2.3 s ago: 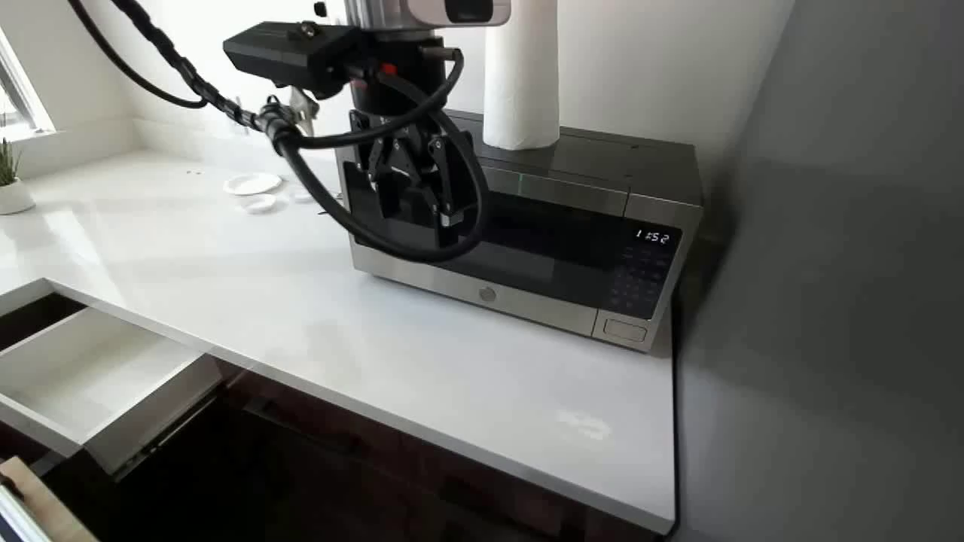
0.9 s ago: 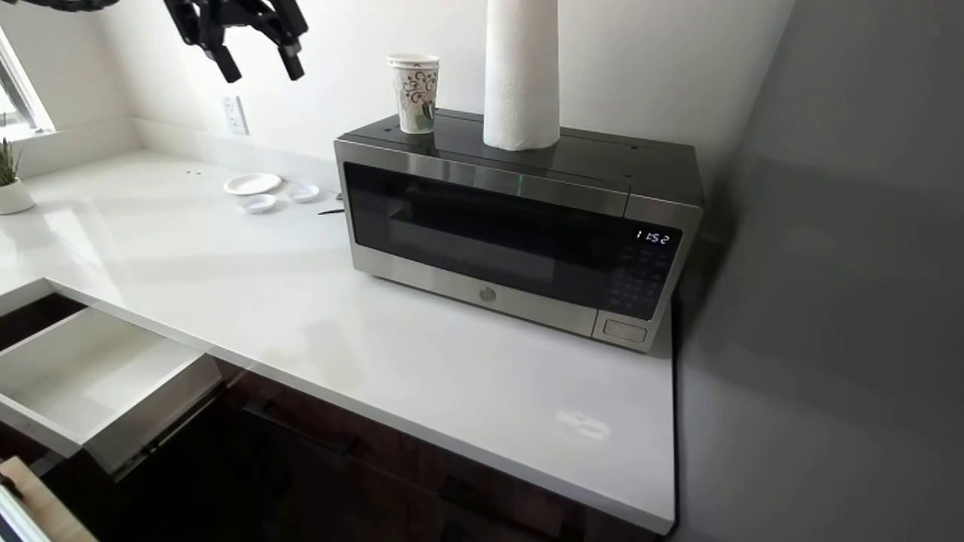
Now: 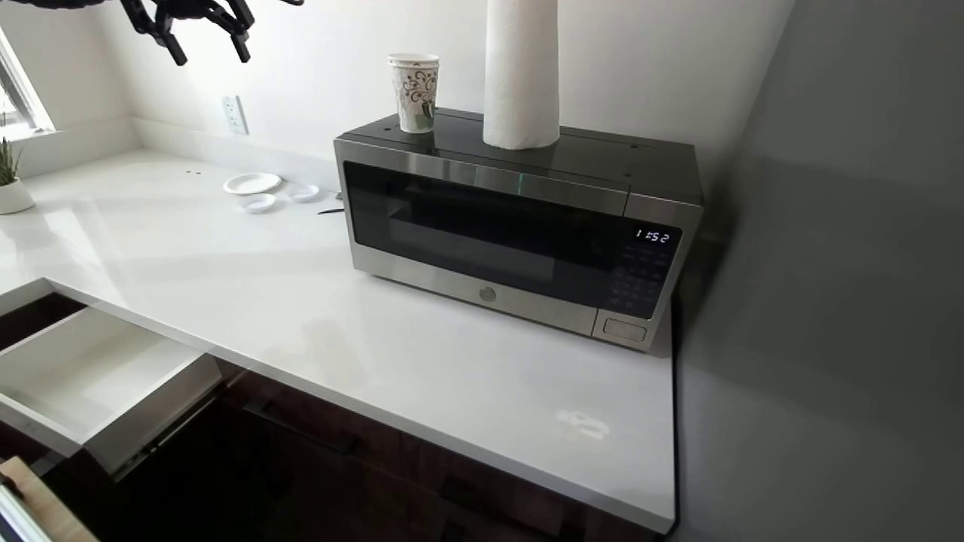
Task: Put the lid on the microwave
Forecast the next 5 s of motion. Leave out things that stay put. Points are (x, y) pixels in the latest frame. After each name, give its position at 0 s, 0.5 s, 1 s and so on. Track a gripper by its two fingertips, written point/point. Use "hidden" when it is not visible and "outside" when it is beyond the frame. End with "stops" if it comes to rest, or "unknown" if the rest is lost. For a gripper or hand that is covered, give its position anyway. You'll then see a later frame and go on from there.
gripper: (247, 63)/(189, 66) (250, 94)/(200, 93) (254, 119)/(206, 121) (254, 145)/(211, 144) (253, 183)/(218, 181) (260, 184)/(232, 177) (271, 195)/(250, 183) (271, 210)/(253, 199) stops

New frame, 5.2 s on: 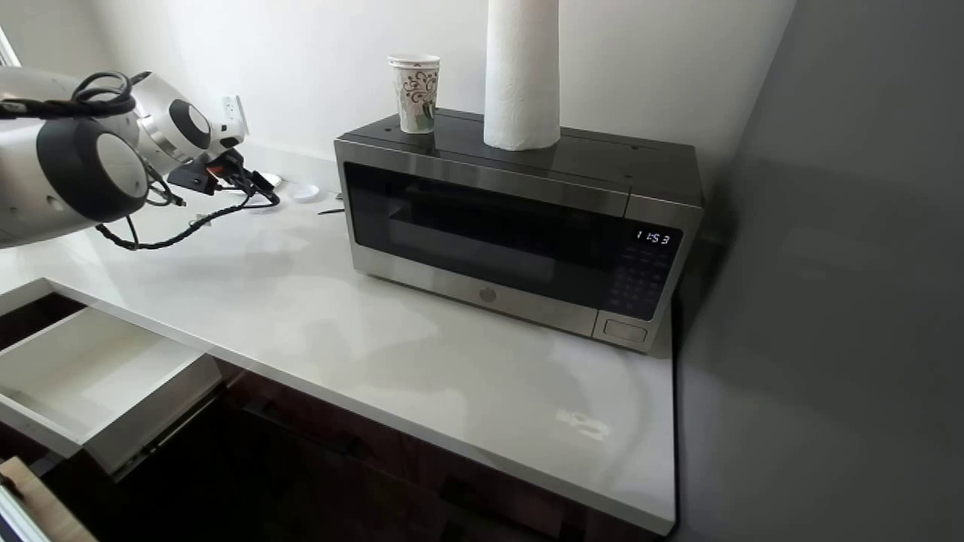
white plastic lid: (259, 203) (259, 203) (258, 203) (257, 203) (256, 203) (255, 204) (254, 205) (253, 206) (252, 206) (258, 188) (268, 157)
gripper: (276, 200)/(254, 194) (283, 207)/(260, 203) (279, 209)/(259, 207) (276, 209)/(269, 209) (265, 199)/(243, 197) (270, 193)/(243, 190) (273, 198)/(245, 197) (273, 206)/(253, 206) (267, 208)/(263, 207) (269, 192)/(269, 192) (278, 156)/(278, 156)

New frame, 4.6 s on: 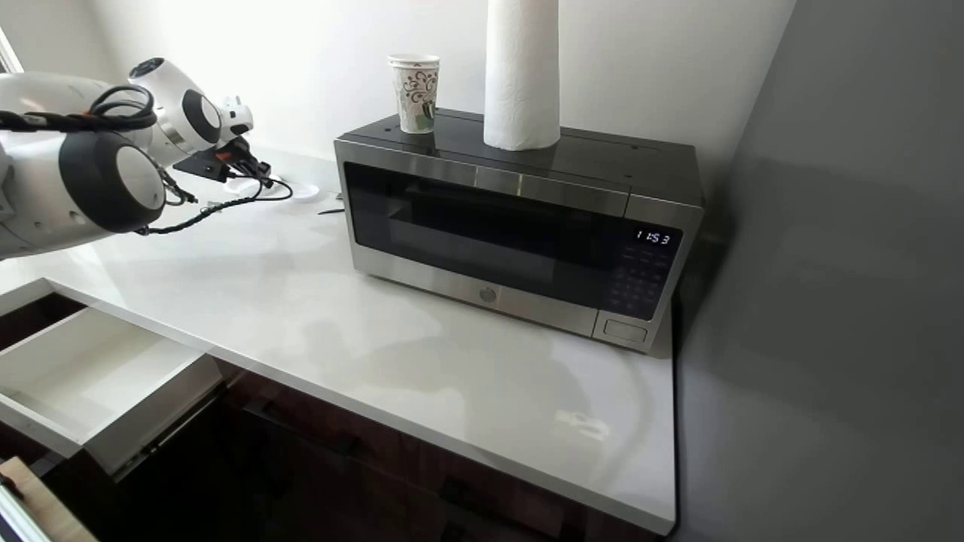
white plastic lid: (259, 184) (269, 152) (273, 128) (256, 137) (238, 135) (223, 136) (215, 137) (209, 129) (216, 130) (230, 124) (244, 103)
gripper: (271, 185)/(270, 185) (280, 150)/(280, 150) (282, 126)/(281, 126) (266, 136)/(266, 136) (246, 136)/(246, 136) (235, 136)/(235, 136) (226, 136)/(226, 136) (214, 121)/(214, 121) (210, 127)/(210, 127) (217, 124)/(217, 123) (234, 97)/(234, 97)

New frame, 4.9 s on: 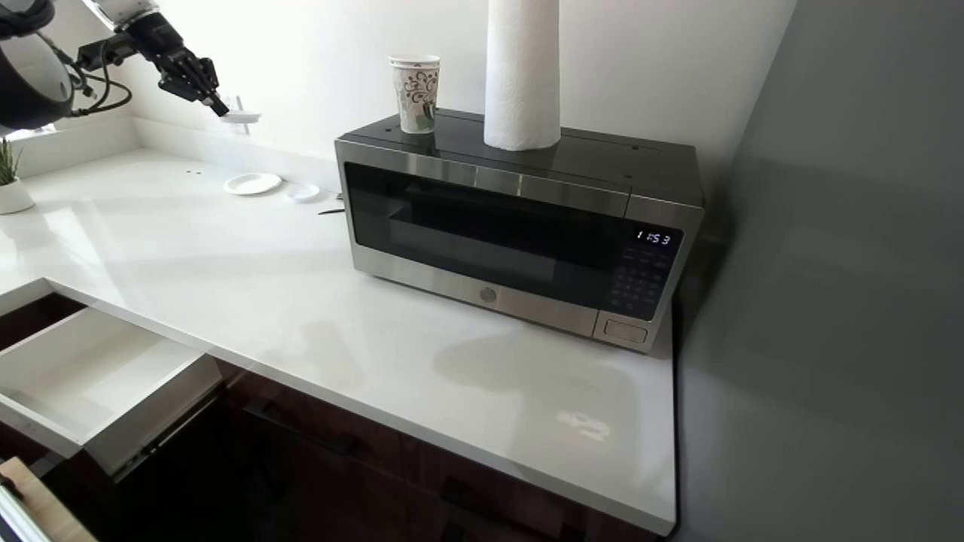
white plastic lid: (239, 117) (254, 67) (246, 48) (254, 46) (272, 39) (305, 22) (338, 6) hidden hidden (398, 8) (397, 41)
gripper: (227, 113)/(227, 112) (230, 57)/(231, 57) (213, 37)/(214, 37) (219, 43)/(220, 43) (222, 26)/(223, 26) (248, 18)/(248, 18) outside outside outside (358, 11)/(359, 11) (357, 55)/(357, 54)

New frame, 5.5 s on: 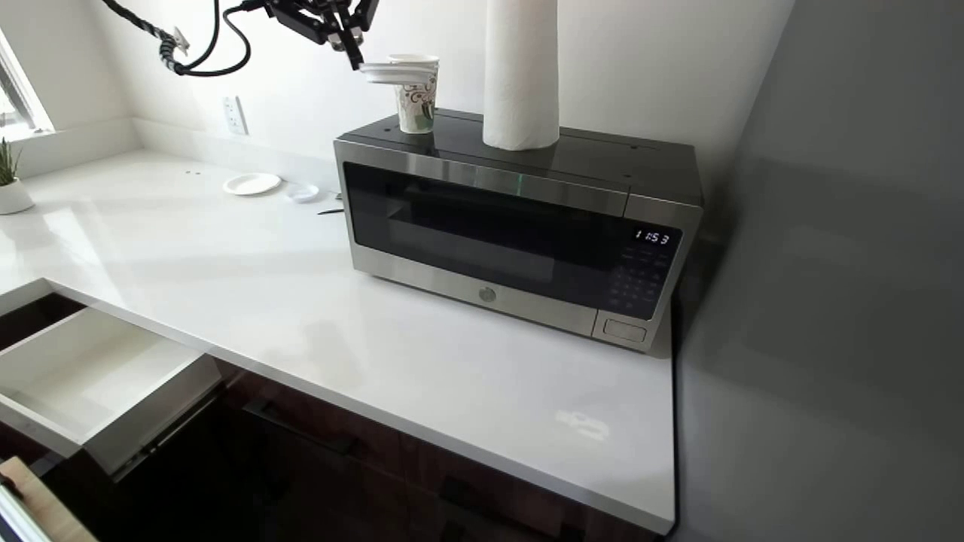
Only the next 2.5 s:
white plastic lid: (396, 72) (432, 142) (467, 128) (458, 125) (460, 109) (457, 136)
gripper: (361, 63)/(361, 63) (406, 139)/(406, 139) (445, 131)/(445, 130) (432, 132)/(433, 132) (445, 117)/(445, 116) (434, 125)/(445, 104)

